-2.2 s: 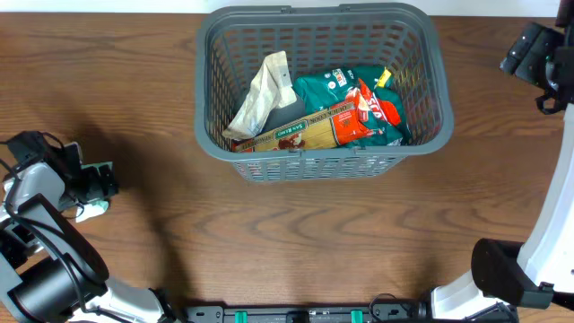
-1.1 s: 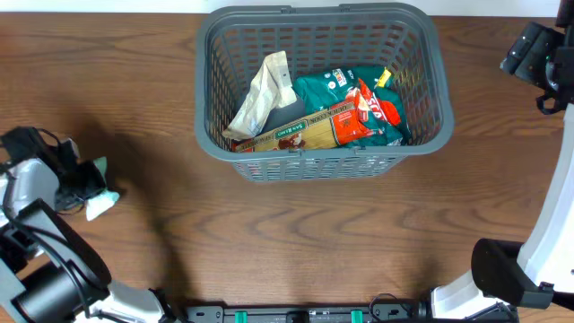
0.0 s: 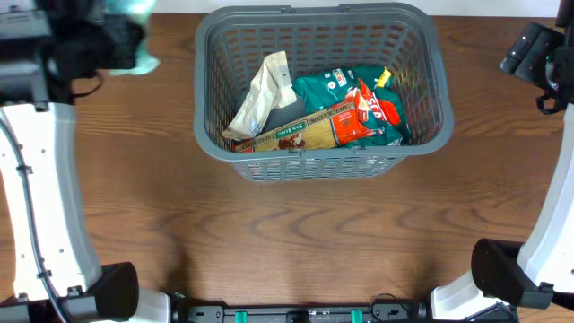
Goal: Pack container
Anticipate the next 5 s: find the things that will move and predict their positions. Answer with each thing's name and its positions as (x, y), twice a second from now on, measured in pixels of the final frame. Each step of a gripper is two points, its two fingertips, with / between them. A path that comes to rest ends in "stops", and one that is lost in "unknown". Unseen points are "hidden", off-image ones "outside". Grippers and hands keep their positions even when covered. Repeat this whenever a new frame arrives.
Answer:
mint green packet: (131, 34) (231, 49) (283, 63) (288, 87) (287, 109) stops
robot's left gripper: (134, 31)/(137, 31) (243, 42)/(245, 43) (283, 59)/(285, 60) (269, 40)/(312, 67) (269, 39)/(313, 66) (268, 42)/(311, 69) (198, 1)/(257, 33) (4, 64)/(119, 92) (52, 114)/(137, 122) (112, 134)/(171, 133) (129, 157)/(181, 156)

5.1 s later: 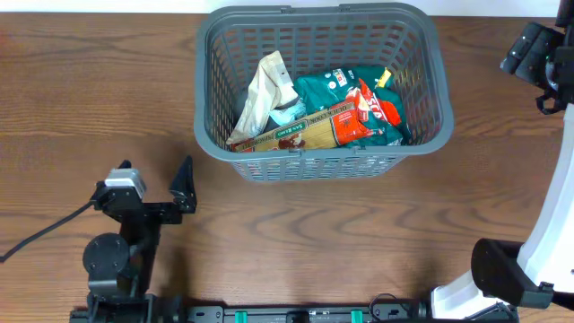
robot's left gripper: (131, 160)/(182, 159) (136, 169)/(185, 168) (141, 177)/(189, 176) (145, 181)/(191, 180) (143, 183)/(190, 181) (137, 182)/(186, 182) stops

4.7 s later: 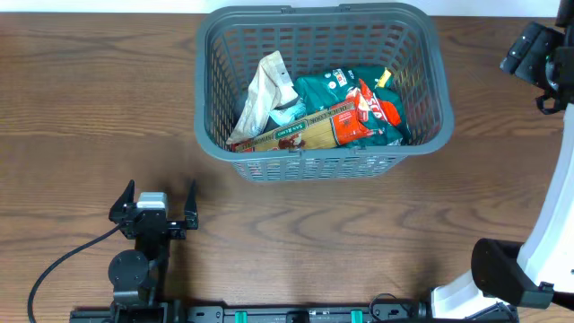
robot's right gripper: (531, 56)/outside (547, 68)/outside outside outside (455, 135)/(525, 123) (408, 166)/(461, 149) (389, 194)/(436, 169) (380, 202)/(424, 179) (378, 203)/(420, 180) (378, 203)/(420, 180) (398, 190)/(446, 180)

